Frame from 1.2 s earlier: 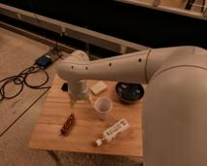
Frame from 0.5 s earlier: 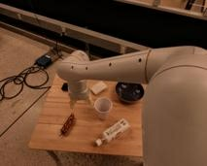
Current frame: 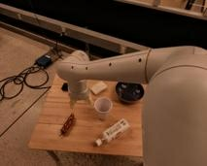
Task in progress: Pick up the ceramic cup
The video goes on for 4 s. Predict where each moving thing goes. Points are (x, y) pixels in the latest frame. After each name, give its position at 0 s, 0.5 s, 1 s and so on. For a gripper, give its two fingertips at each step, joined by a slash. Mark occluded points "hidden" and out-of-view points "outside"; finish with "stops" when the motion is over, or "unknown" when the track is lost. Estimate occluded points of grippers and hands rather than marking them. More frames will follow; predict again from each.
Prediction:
white cup: (103, 108) (103, 108) (103, 108) (103, 108) (103, 108) (103, 108) (103, 108) (104, 108) (104, 103)
robot's right gripper: (72, 109)/(93, 107) (72, 109)/(93, 107) (72, 109)/(93, 107) (78, 109)/(97, 107) (83, 109)/(101, 106) (85, 109)/(103, 107) (88, 111)/(101, 109) (95, 110)/(96, 110) (96, 105)/(97, 105)

